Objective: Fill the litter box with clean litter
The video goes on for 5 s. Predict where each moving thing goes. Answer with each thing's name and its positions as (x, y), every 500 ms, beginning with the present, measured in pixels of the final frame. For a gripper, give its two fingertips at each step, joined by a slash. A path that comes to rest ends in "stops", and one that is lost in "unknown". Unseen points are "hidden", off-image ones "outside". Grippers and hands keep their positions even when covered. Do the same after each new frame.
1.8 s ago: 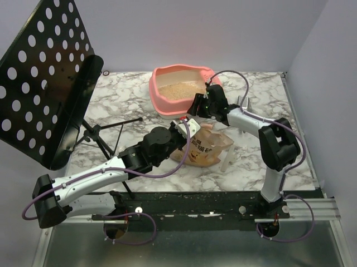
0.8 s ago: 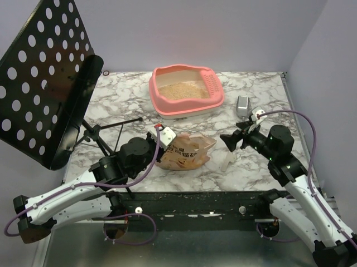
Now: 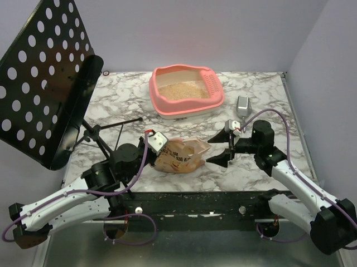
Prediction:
tan printed cat litter bag: (180, 155) (179, 154) (177, 155) (194, 148) (198, 147) (200, 147) (200, 147) (201, 148) (201, 150) (196, 155) (188, 161)
robot's left gripper: (164, 141)/(164, 141) (165, 140)/(165, 140) (165, 138)/(165, 138) (178, 130)/(183, 136) (167, 137)/(177, 145) (162, 136)/(174, 143) (177, 134)/(186, 144) (183, 133)/(186, 139) (186, 136)/(186, 136) (174, 143)/(174, 143) (165, 153)/(165, 153)
robot's right gripper: (206, 160)/(207, 142) (201, 158)/(200, 141) (198, 148)/(198, 148) (216, 133)/(216, 133) (225, 134)/(225, 134) (225, 134)/(225, 134) (223, 137)/(223, 137) (222, 138)/(222, 138) (224, 140)/(224, 140) (223, 150)/(223, 150) (216, 161)/(216, 161)

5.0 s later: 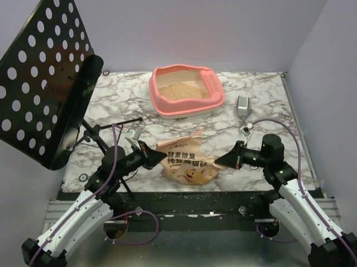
tan printed cat litter bag: (188, 161) (187, 170) (185, 177) (185, 176) (185, 175) (184, 174) (184, 174) (183, 174) (180, 169) (190, 164) (195, 164)
robot's left gripper: (165, 153)/(165, 153) (163, 170)/(163, 170) (159, 182)/(159, 182) (158, 181)/(158, 181) (159, 177)/(159, 177) (159, 176)/(159, 176) (159, 176)/(159, 176) (159, 176)/(159, 176) (153, 147)/(158, 148) (171, 145)/(176, 151) (187, 146)/(190, 156)
robot's right gripper: (216, 160)/(216, 160) (216, 177)/(216, 177) (216, 185)/(216, 185) (217, 154)/(220, 154) (198, 161)/(200, 157) (198, 186)/(199, 177) (198, 191)/(199, 177) (199, 187)/(200, 180) (202, 177)/(202, 177) (210, 169)/(210, 169) (211, 171)/(211, 171)

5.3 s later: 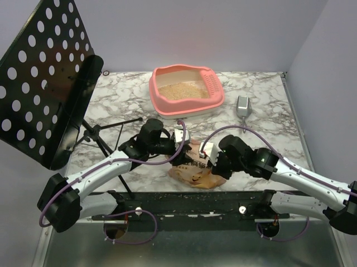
tan printed cat litter bag: (197, 166) (198, 167) (198, 168) (192, 152) (187, 146) (184, 149) (181, 152) (181, 152) (181, 152) (184, 152) (193, 150)
long white bag clip: hidden hidden hidden (232, 159) (232, 159) (232, 159) (232, 159) (232, 159) (232, 158) (234, 152) (239, 143)
robot's left gripper: (192, 150)/(194, 160) (193, 160)/(193, 171) (190, 163)/(190, 165) (183, 145)/(183, 145) (175, 151)/(175, 151) (171, 148)/(171, 148) (169, 148)/(169, 148) (169, 148)/(169, 148) (169, 148)/(169, 148) (172, 149)/(172, 149) (186, 146)/(186, 146)
robot's right gripper: (212, 172)/(212, 172) (213, 171)/(213, 171) (212, 169)/(212, 169) (208, 148)/(208, 148) (201, 147)/(201, 147) (229, 125)/(238, 122) (244, 140)/(250, 143) (239, 153)/(244, 157) (236, 156)/(238, 157) (239, 149)/(239, 149) (243, 142)/(243, 142)

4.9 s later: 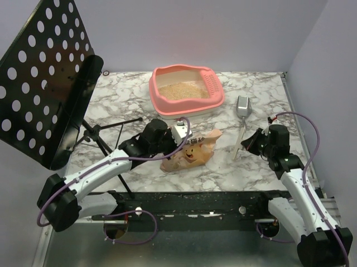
tan printed cat litter bag: (191, 151) (200, 147) (200, 145) (199, 143) (199, 142) stops
long white bag clip: (239, 144) (240, 141) (243, 137) (226, 126) (206, 125) (197, 128) (197, 130) (194, 132) (192, 133) (192, 134) (194, 137)
robot's left gripper: (182, 148)/(182, 148) (193, 143)/(193, 143) (195, 126)/(198, 133) (191, 120)/(195, 125) (191, 118)/(193, 120) (192, 116)/(193, 119) (191, 117)/(193, 122) (191, 117)/(192, 121) (191, 120)/(191, 120) (191, 123)/(191, 123) (193, 127)/(193, 127)
robot's right gripper: (243, 142)/(243, 142) (244, 141)/(244, 141) (248, 137)/(248, 137) (231, 125)/(231, 125) (213, 123)/(213, 123) (204, 126)/(204, 126) (203, 128)/(203, 128) (200, 131)/(200, 131) (199, 134)/(202, 128) (201, 137)/(206, 127) (199, 141)/(201, 130)

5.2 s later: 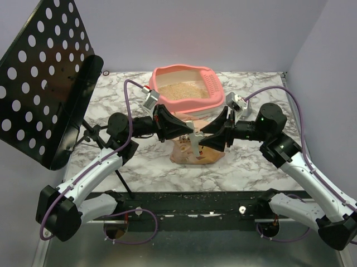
tan printed cat litter bag: (197, 141) (197, 141) (199, 141) (199, 142) (198, 143) (198, 145) (198, 146) (195, 147) (194, 148) (192, 149) (189, 149)
long white bag clip: (194, 139) (197, 133) (213, 123) (216, 126) (217, 129) (216, 128) (211, 127) (208, 132) (207, 135) (206, 140) (203, 142)
robot's left gripper: (193, 127)/(193, 127) (192, 124)/(193, 131) (185, 130)/(189, 137) (187, 134)/(190, 142) (188, 133)/(192, 141) (189, 140)/(189, 140) (188, 143)/(188, 143) (185, 144)/(185, 144) (186, 145)/(186, 145) (184, 145)/(184, 145) (182, 145)/(182, 145)
robot's right gripper: (199, 142)/(200, 131) (202, 133)/(202, 133) (218, 122)/(218, 122) (223, 127)/(223, 127) (222, 130)/(222, 130) (222, 128)/(222, 128) (215, 127)/(215, 127) (211, 130)/(211, 130) (214, 134)/(214, 134) (212, 140)/(212, 140) (209, 140)/(209, 140)

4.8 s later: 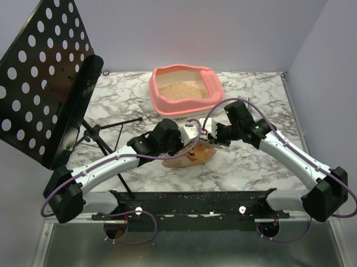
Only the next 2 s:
robot's left gripper: (183, 145)/(183, 145) (181, 146)/(181, 146) (181, 146)/(181, 146) (184, 135)/(186, 139) (173, 108)/(188, 124)
robot's right gripper: (210, 141)/(210, 141) (206, 142)/(206, 140) (204, 152)/(205, 132) (207, 125)/(221, 107) (223, 100)/(244, 95)

